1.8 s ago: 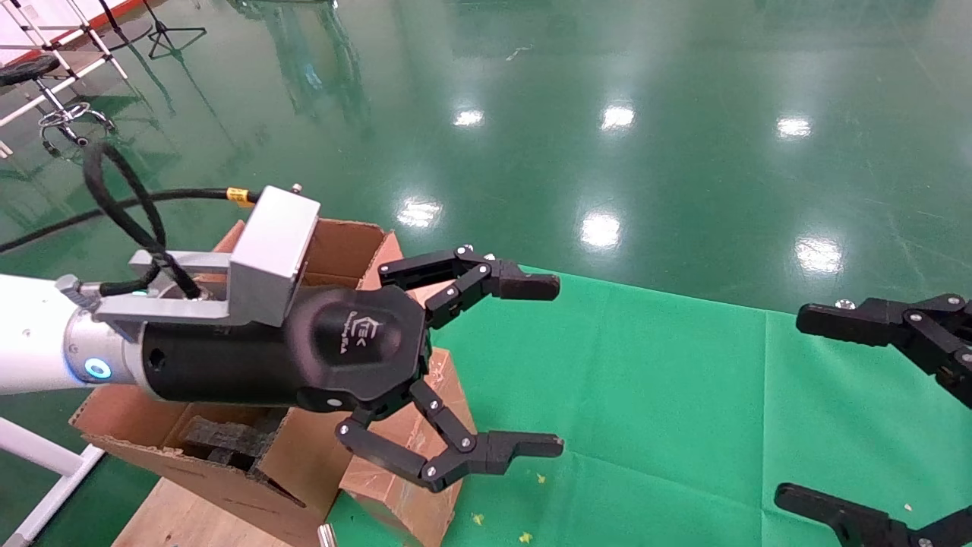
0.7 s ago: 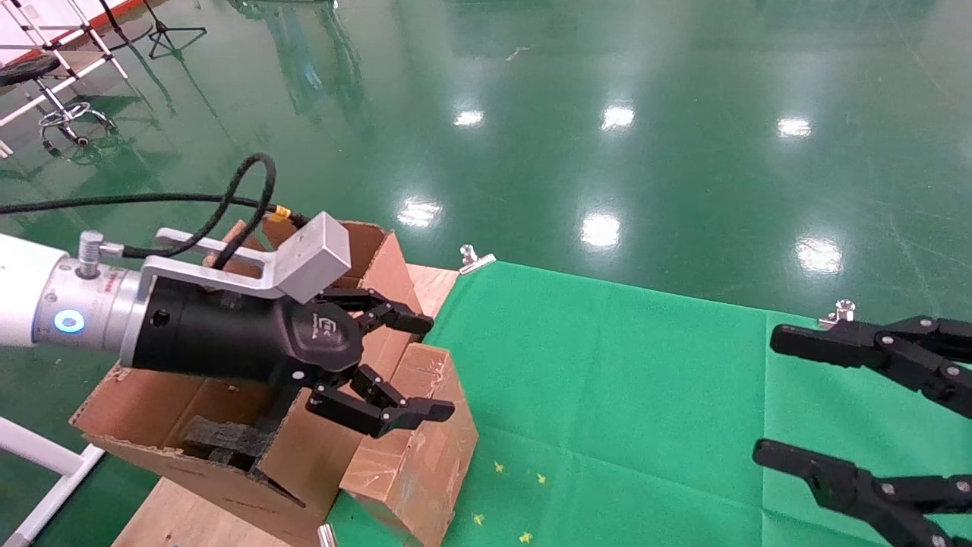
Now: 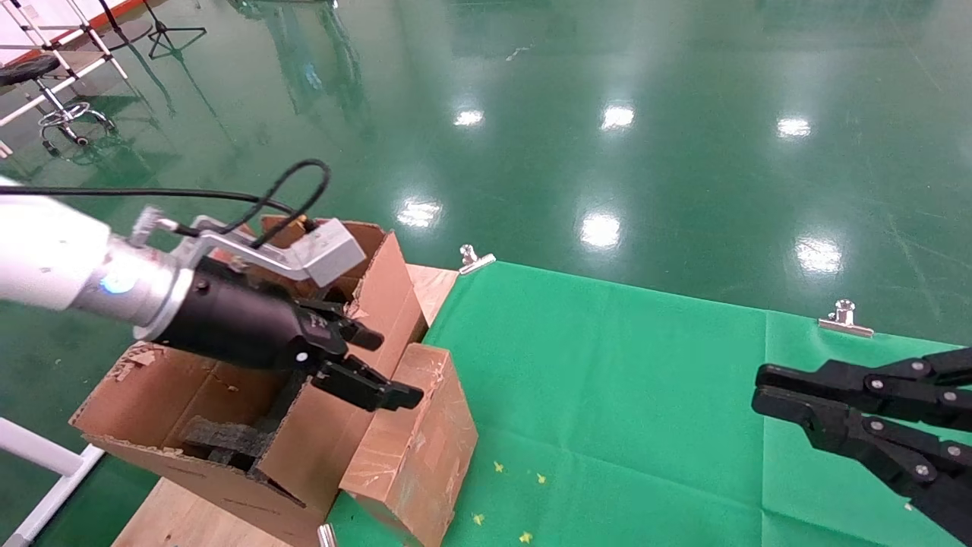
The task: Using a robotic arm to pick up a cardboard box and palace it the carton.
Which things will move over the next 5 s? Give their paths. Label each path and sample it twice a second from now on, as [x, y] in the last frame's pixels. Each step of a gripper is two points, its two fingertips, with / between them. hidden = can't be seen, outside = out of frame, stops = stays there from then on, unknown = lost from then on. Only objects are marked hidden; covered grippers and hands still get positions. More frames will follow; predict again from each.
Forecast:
small taped cardboard box: [412, 447] [412, 447] [412, 447] [412, 447] [413, 450] [418, 406] [386, 330] [299, 320] [212, 310] [186, 311] [198, 323]
robot's left gripper: [425, 405]/[401, 354] [424, 443]/[393, 394] [420, 475]/[388, 424] [420, 480]/[389, 430] [419, 474]/[395, 436] [416, 418]/[405, 403] [345, 199]/[337, 195] [201, 207]/[193, 204] [165, 282]/[157, 279] [168, 298]/[160, 295] [176, 311]/[169, 308]
robot's right gripper: [899, 451]/[901, 427] [898, 443]/[899, 434] [899, 443]/[899, 434] [899, 452]/[902, 425] [910, 492]/[917, 397] [936, 535]/[944, 377] outside/[956, 371] stops

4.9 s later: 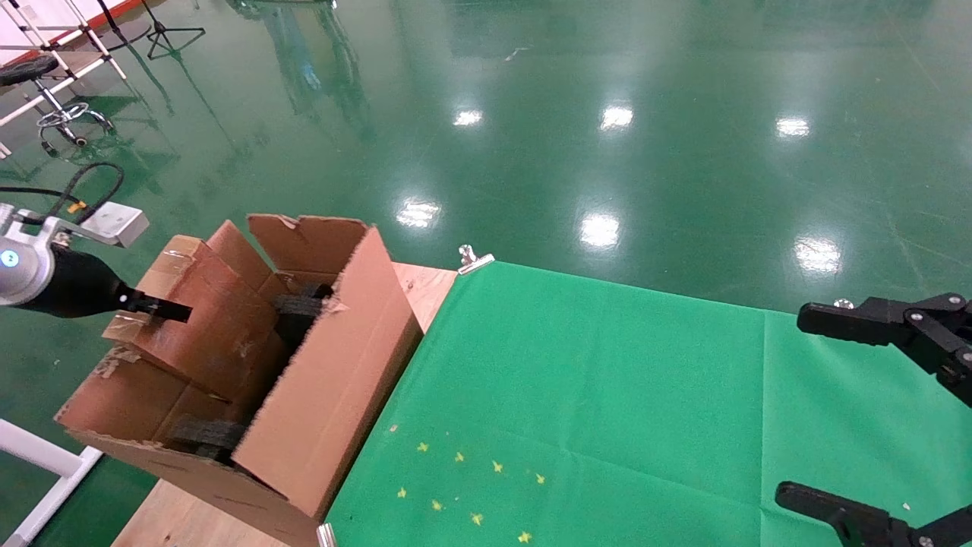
small taped cardboard box: [197, 319] [199, 339] [213, 351] [227, 362] [239, 372] [241, 375] [255, 386] [270, 398] stops
robot's left gripper: [175, 307]/[169, 304] [176, 330]/[170, 327] [191, 354]/[185, 351] [217, 373]/[212, 371] [238, 384]/[233, 382] [239, 385]/[232, 382] [236, 375]/[217, 368] [246, 335]/[209, 323] [281, 243]/[241, 248] [304, 206]/[271, 219] [375, 222]/[346, 219]

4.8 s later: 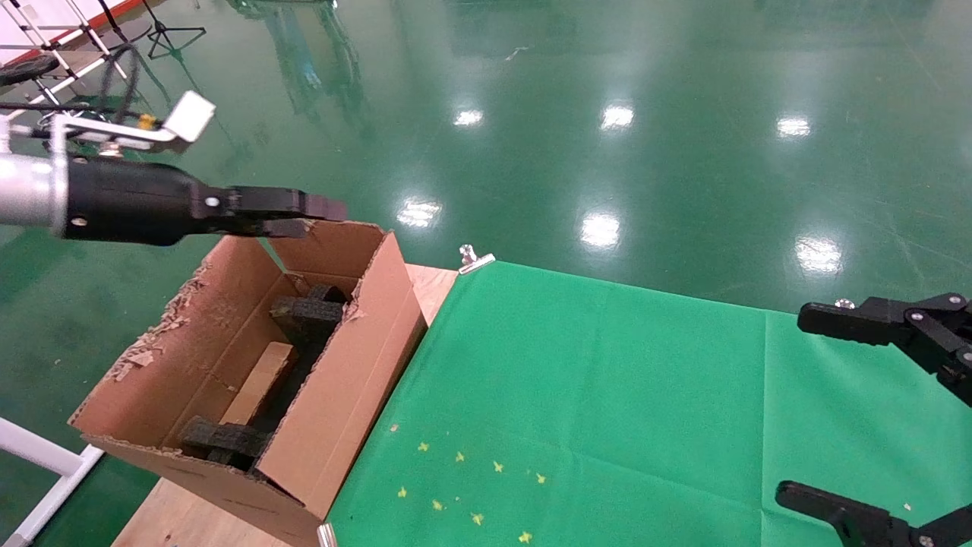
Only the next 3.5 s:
robot's left gripper: [341, 214]/[309, 219] [421, 238]/[395, 221] [484, 279]/[466, 234] [534, 357]/[526, 265] [556, 448]/[557, 307] [554, 438]/[555, 303] stops

